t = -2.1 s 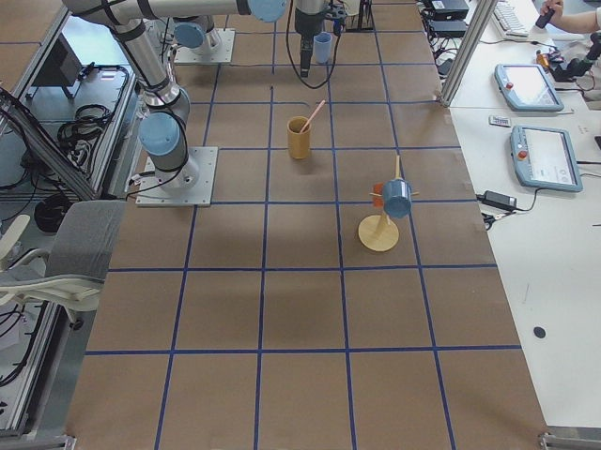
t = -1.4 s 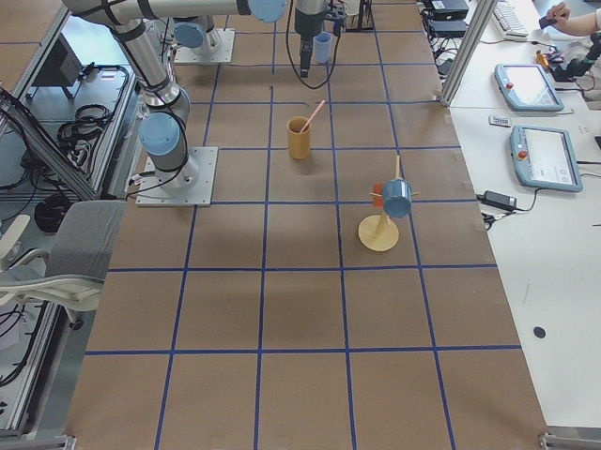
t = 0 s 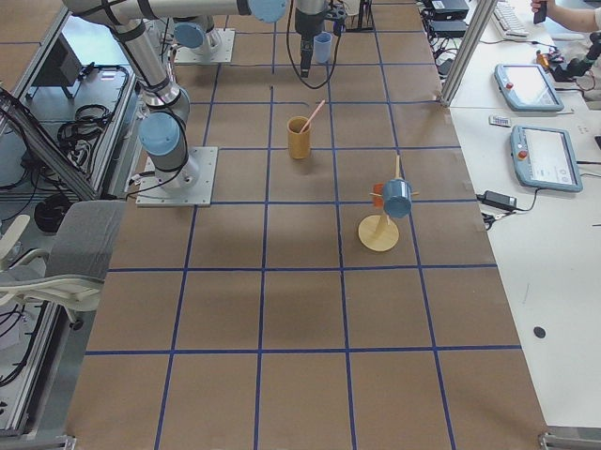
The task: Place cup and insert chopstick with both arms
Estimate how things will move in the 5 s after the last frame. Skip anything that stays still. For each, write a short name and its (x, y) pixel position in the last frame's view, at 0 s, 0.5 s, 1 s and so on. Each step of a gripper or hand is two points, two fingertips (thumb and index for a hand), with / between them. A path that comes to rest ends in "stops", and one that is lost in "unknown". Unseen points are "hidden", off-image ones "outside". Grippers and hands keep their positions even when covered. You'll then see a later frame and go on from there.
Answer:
light blue cup: (322, 47) (322, 47) (322, 47) (322, 47) (322, 47) (322, 47) hidden hidden hidden hidden (299, 83)
robot's left gripper: outside outside outside (315, 4)/(315, 16) (315, 32)/(315, 44) (319, 37)/(318, 49) (321, 41)/(321, 50) (322, 45)/(322, 46) (328, 43)/(328, 43) (320, 65)/(320, 66) (304, 80)/(304, 81)
robot's right gripper: (306, 58)/(305, 76) (307, 58)/(305, 76) (307, 58)/(305, 76) (307, 57)/(305, 76) (307, 57)/(305, 75) (307, 60)/(306, 78) (323, 70)/(323, 88) (335, 90)/(336, 107) (328, 101)/(328, 115) (323, 107)/(324, 116) (322, 105)/(323, 114)

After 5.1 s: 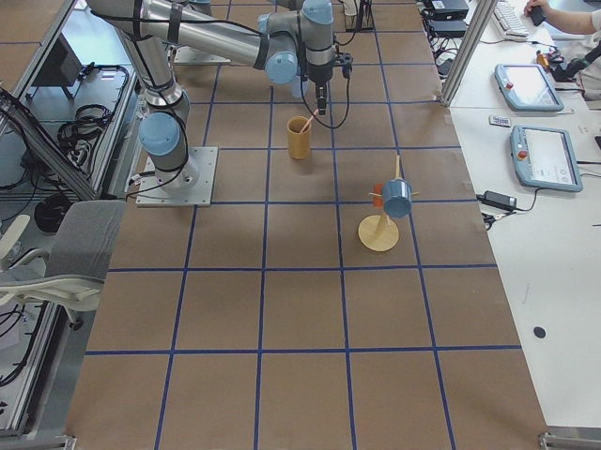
light blue cup: (299, 83) (295, 87) (292, 90) stops
pink chopstick: (308, 123) (308, 122) (308, 121) (309, 117) (313, 103) (317, 89) (317, 72) (317, 55) (311, 57) (304, 62) (301, 70)
human hand: (534, 8)/(526, 8) (535, 8)/(526, 9) (535, 8)/(526, 9) (537, 8)/(528, 9) (542, 9)/(535, 9) (548, 11)/(541, 8) (547, 14)/(541, 11) stops
robot's left gripper: (302, 81)/(303, 82) (296, 87)/(297, 88) (296, 78)/(304, 86) (317, 38)/(324, 50) outside/(317, 8) outside outside stops
robot's right gripper: (322, 105)/(323, 114) (321, 107)/(321, 112) (322, 107)/(322, 109) (324, 103)/(324, 105) (329, 93)/(329, 95) (334, 67)/(334, 69) (334, 29)/(335, 31) (331, 25)/(331, 26) (321, 36)/(322, 38) (318, 38)/(318, 40) (312, 42)/(312, 44)

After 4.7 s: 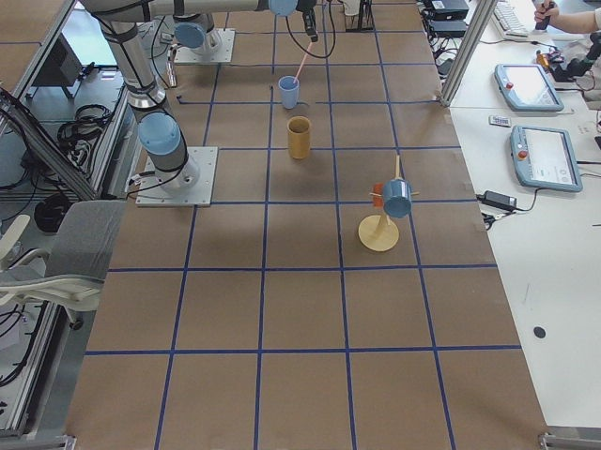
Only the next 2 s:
pink chopstick: (302, 64) (300, 72) (299, 80) stops
robot's right gripper: (315, 40)/(315, 42) (313, 40)/(313, 45) (318, 33)/(318, 48) (321, 51)/(318, 68) (314, 54)/(311, 72)

